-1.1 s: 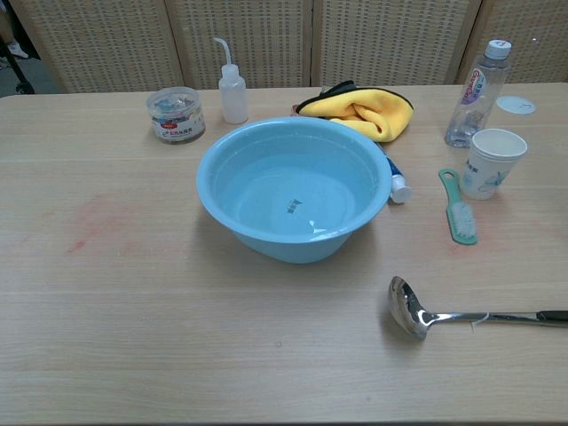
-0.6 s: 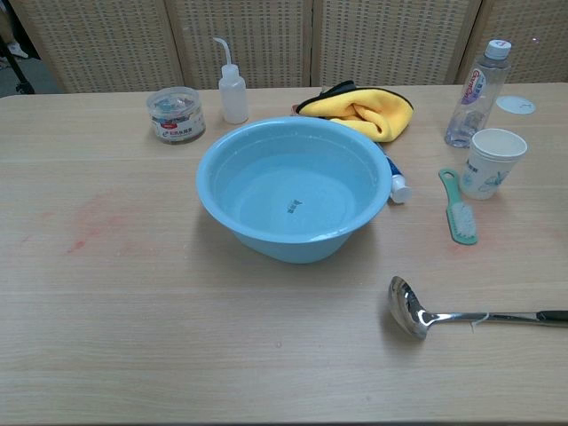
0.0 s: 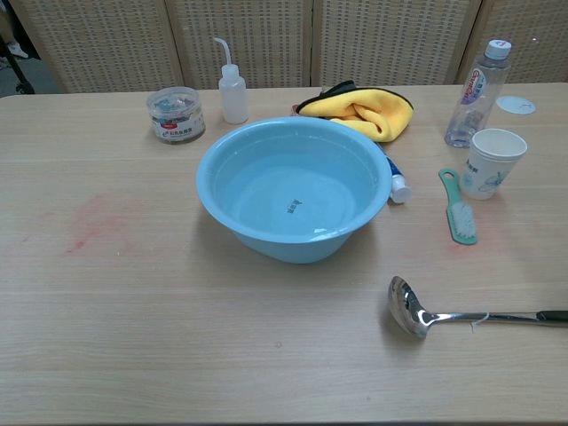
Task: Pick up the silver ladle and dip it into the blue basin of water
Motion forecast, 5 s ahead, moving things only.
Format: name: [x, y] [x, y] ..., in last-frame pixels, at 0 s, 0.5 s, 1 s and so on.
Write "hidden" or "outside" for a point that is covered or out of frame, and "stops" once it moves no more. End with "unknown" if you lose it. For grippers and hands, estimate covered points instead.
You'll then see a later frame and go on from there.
robot's right hand: outside outside outside outside outside [566, 321] [565, 326] [555, 324] [552, 329] [559, 307] outside

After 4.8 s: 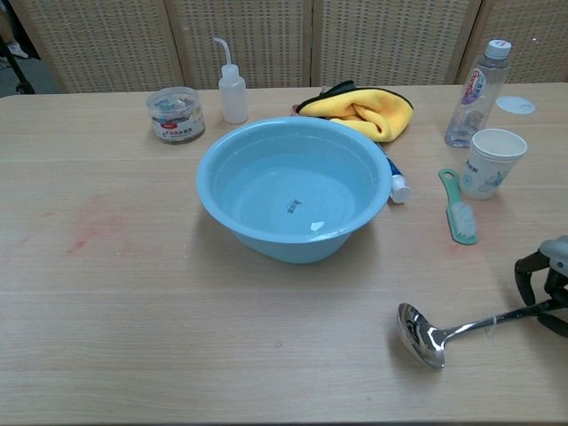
silver ladle: [481, 325] [477, 292] [451, 243] [369, 184] [312, 142] [326, 131] [345, 133] [354, 142] [353, 155] [357, 177] [360, 165]
robot's right hand: outside outside outside [474, 122] [376, 78] [391, 73] [396, 80] [395, 87] [387, 111] [400, 134] [419, 110]

